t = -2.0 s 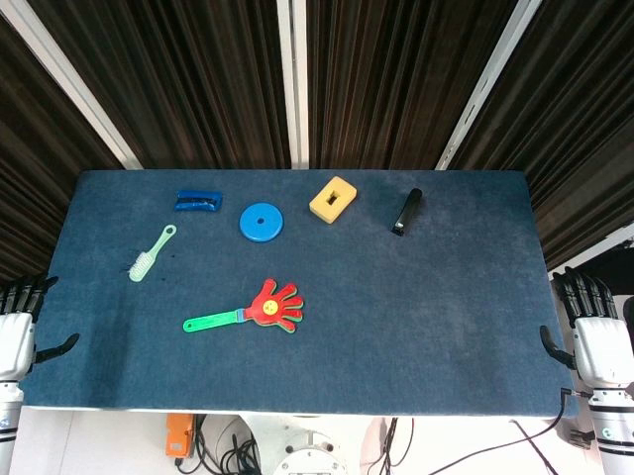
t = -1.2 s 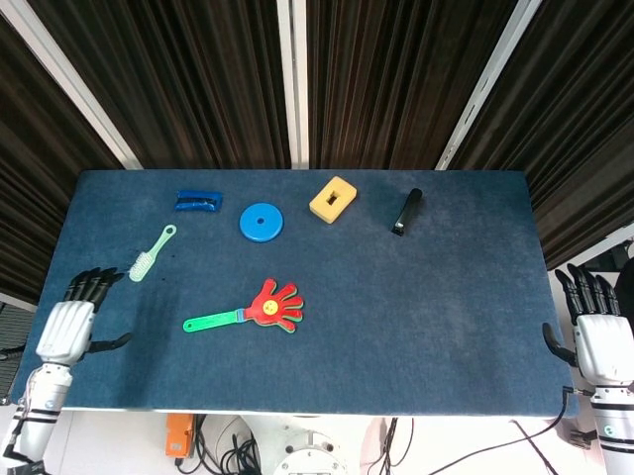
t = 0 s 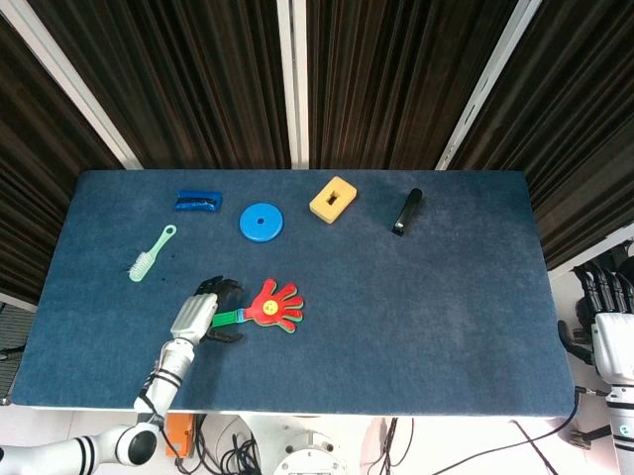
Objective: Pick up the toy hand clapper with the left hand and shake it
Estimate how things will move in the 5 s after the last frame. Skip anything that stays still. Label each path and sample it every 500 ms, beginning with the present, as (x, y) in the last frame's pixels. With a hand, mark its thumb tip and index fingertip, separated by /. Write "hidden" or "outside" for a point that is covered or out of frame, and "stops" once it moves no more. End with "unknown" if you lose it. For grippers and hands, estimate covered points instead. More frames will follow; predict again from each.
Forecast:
red toy hand clapper with green handle: (254, 311) (254, 311) (252, 305) (252, 305) (252, 305) (252, 305) (252, 305) (254, 304) (262, 288) (258, 275) (229, 289)
left robot hand: (243, 335)/(243, 289) (240, 324)/(240, 284) (233, 315)/(237, 283) (235, 313)/(239, 284) (233, 310)/(235, 283) (237, 311)/(241, 286) (239, 311)/(243, 286) (241, 310)/(244, 286) (246, 298)/(245, 280) (243, 288)/(242, 269) (217, 287)/(226, 265)

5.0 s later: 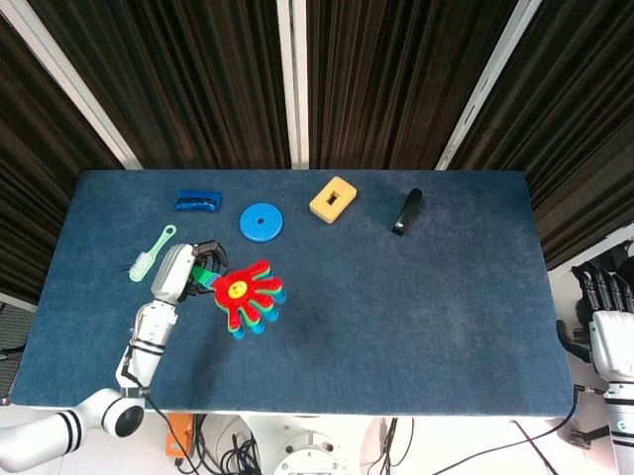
red toy hand clapper with green handle: (229, 289) (203, 271) (197, 272) (204, 291) (200, 275) (172, 248) (196, 281) (208, 295) (147, 247) (168, 262) (209, 302)
left robot hand: (217, 287)/(226, 265) (193, 275)/(201, 251) (182, 274)/(185, 252) (183, 284)/(193, 269) (184, 279)/(189, 263) (179, 263)/(185, 250) (189, 281)/(199, 265) (194, 288)/(205, 278) (166, 247)/(177, 253) (178, 261)/(189, 258) (192, 290)/(203, 280)

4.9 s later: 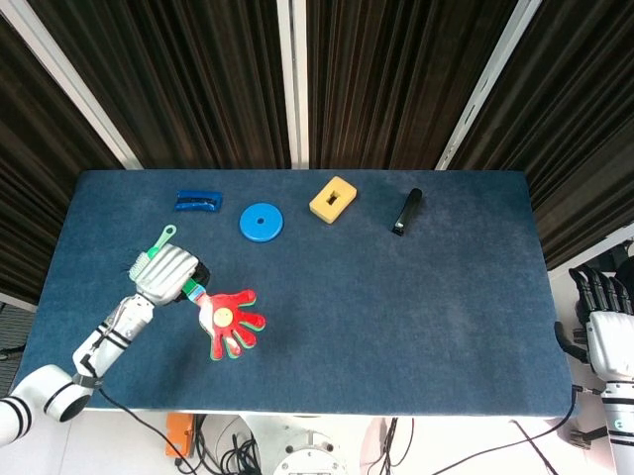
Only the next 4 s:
red toy hand clapper with green handle: (209, 304) (210, 295) (156, 239) (192, 278) (212, 300) (226, 310) (234, 310) stops
left robot hand: (191, 291)/(203, 281) (194, 288)/(205, 276) (168, 246)/(179, 248) (177, 274)/(189, 265) (191, 292)/(203, 279) (203, 304)/(212, 291) (205, 315)/(218, 270) (167, 314)/(173, 254) (130, 310)/(126, 251)

